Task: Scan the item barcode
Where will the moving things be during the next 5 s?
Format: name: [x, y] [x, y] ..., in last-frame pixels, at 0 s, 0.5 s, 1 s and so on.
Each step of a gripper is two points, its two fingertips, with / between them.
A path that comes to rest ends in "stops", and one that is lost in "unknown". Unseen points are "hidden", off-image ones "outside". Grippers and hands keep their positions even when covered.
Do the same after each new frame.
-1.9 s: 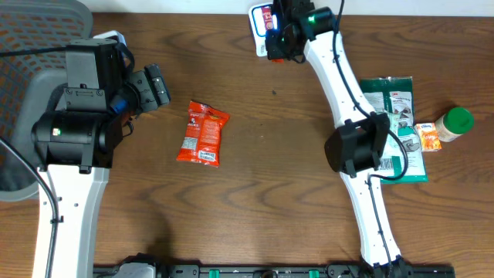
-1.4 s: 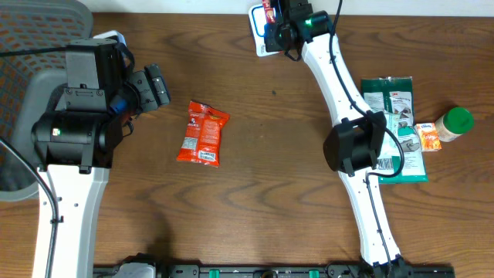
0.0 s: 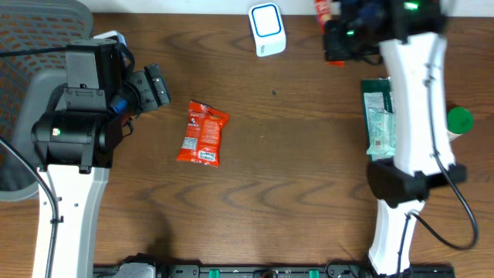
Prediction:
red stick sachet: [329, 31] [360, 71] [391, 110] hidden hidden [415, 141] [418, 141] [417, 141] [413, 139] stops
robot's left gripper: [116, 89]/[158, 78] [116, 89]/[158, 78] [116, 89]/[158, 78] [116, 89]/[158, 78] [116, 89]/[158, 78] [116, 89]/[158, 78] [116, 89]/[158, 78] [116, 89]/[158, 78] [116, 89]/[158, 78] [116, 89]/[158, 78] [129, 109]/[166, 100]
robot's right gripper: [333, 50]/[333, 50] [358, 89]/[358, 89] [392, 127]/[392, 127] [423, 141]/[424, 141] [409, 142]/[421, 143] [410, 144]/[421, 145] [416, 149]/[425, 152] [410, 146]/[417, 149] [347, 115]/[361, 117] [248, 127]/[275, 117] [245, 129]/[272, 119]

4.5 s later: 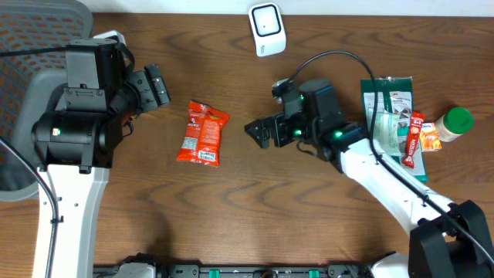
orange-red snack bag: [203, 134] [203, 134] [203, 134] [203, 134] [207, 134] [229, 135] [250, 136] [264, 137] [275, 138] [281, 138] [281, 138]
robot's left gripper: [116, 89]/[158, 78] [129, 109]/[166, 100] [167, 126]/[169, 126] [183, 130]/[184, 130] [183, 137]/[184, 137] [206, 137]/[209, 136] [226, 139]/[229, 139] [249, 143]/[251, 143] [257, 135]/[261, 136] stops
robot's right gripper: [248, 127]/[275, 117] [245, 129]/[272, 119] [247, 129]/[274, 120] [245, 134]/[265, 129] [244, 136]/[263, 133] [254, 133]/[274, 132] [280, 131]/[299, 134] [280, 140]/[298, 141] [282, 138]/[301, 138] [292, 135]/[311, 137] [286, 137]/[296, 139]

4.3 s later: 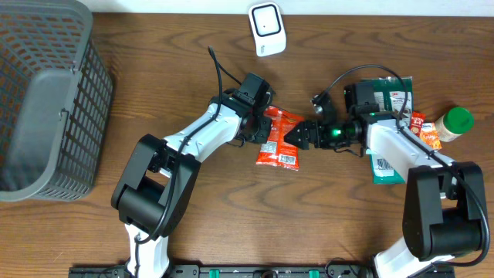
robot's left gripper: [258, 134]/[262, 135] [259, 135]/[264, 136] [260, 134]/[265, 135] [261, 134]/[265, 135] [252, 130]/[261, 132] [256, 138]/[263, 139] [255, 144]/[261, 145] [260, 137]/[262, 137] [265, 148]/[267, 148] [265, 148]/[267, 147] [259, 140]/[265, 140]
robot's right gripper: [286, 138]/[307, 139] [287, 136]/[300, 138] [286, 137]/[294, 139] [285, 138]/[291, 139] [288, 138]/[289, 138] [288, 138]/[290, 138] [284, 135]/[294, 139] [286, 135]/[296, 139] [287, 135]/[297, 140] [281, 135]/[288, 138] [285, 137]/[287, 138]

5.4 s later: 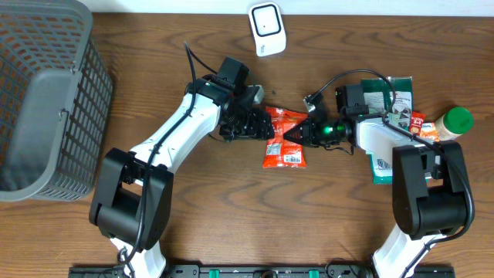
orange-red snack bag: [286, 137] [283, 137] [282, 135] [283, 135] [281, 132] [266, 117] [243, 97] [215, 85] hidden hidden [259, 23]
robot's left gripper: [249, 135]/[273, 135] [261, 131]/[285, 133] [272, 121]/[283, 123] [275, 123]/[282, 124] [277, 123]/[281, 123] [261, 109]/[265, 108] [229, 82]/[235, 82] [197, 76]/[204, 77] [215, 25]/[222, 27] [242, 4]/[247, 8] [257, 4]/[261, 9]
robot's right gripper: [286, 136]/[286, 136] [284, 133]/[285, 134] [284, 133]/[284, 133] [284, 134]/[284, 134] [284, 132]/[284, 133] [291, 131]/[296, 134] [309, 138]/[322, 141] [323, 140]/[357, 144] [324, 144]/[360, 148] stops

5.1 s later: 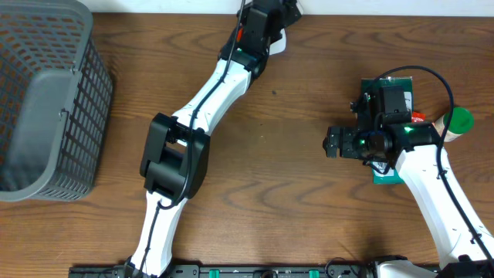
orange-red snack bag: [259, 23] [276, 12] [278, 14] [281, 23] [281, 21] [280, 15] [279, 52] [278, 100] [297, 120] [315, 140] [334, 160]
robot's left gripper: [261, 0]/[264, 5] [272, 1]/[274, 6] [272, 9]/[274, 14] [277, 21]/[279, 26] [278, 13]/[280, 19] [277, 10]/[279, 15] [265, 15]/[269, 20] [275, 89]/[280, 92] [305, 121]/[310, 123] [326, 135]/[334, 139] [286, 105]/[313, 114]
robot's right gripper: [324, 144]/[360, 148] [324, 144]/[360, 148] [324, 144]/[360, 148] [324, 144]/[360, 148] [324, 144]/[360, 148] [324, 144]/[360, 148] [324, 144]/[360, 148] [324, 144]/[360, 148] [336, 137]/[364, 141] [339, 137]/[371, 143] [330, 143]/[356, 144]

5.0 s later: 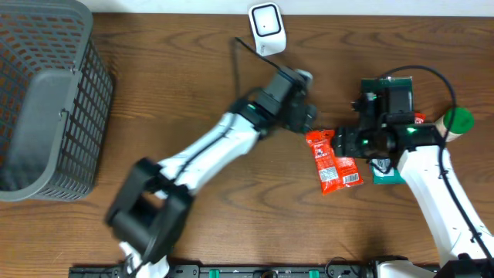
orange-red snack bag: [334, 160] [330, 159] [333, 158] [339, 158] [343, 158] [344, 159] [346, 160] stops
robot's left gripper: [286, 105]/[313, 114] [217, 115]/[246, 116] [203, 111]/[232, 110] stops
robot's right gripper: [330, 143]/[356, 144] [303, 161]/[329, 156] [315, 170]/[335, 166] [328, 167]/[328, 167] [321, 160]/[337, 158] [326, 164]/[339, 163] [334, 166]/[334, 166] [335, 142]/[352, 141] [325, 144]/[364, 143] stops

